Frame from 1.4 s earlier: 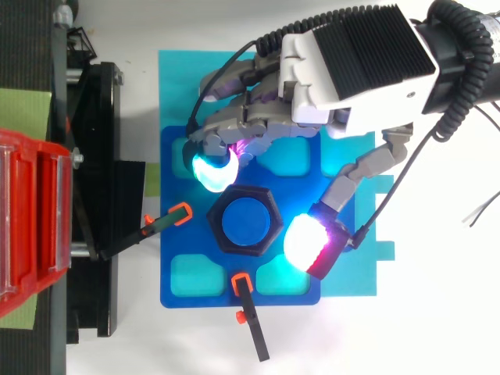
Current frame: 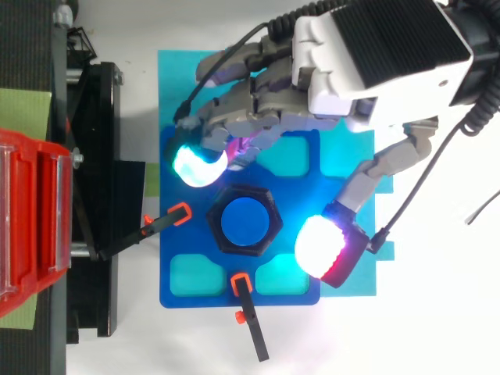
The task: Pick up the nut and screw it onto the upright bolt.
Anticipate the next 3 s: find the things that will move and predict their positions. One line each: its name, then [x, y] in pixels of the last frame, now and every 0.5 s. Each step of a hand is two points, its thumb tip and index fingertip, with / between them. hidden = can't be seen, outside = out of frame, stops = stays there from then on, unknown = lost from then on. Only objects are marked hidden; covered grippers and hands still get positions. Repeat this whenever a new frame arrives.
robot hand with glowing fingertips: [317, 256]/[194, 167] [350, 239]/[197, 148] [416, 174]/[259, 60] [436, 86]/[297, 0] [445, 75]/[297, 0] [442, 75]/[297, 2] [437, 72]/[297, 2]

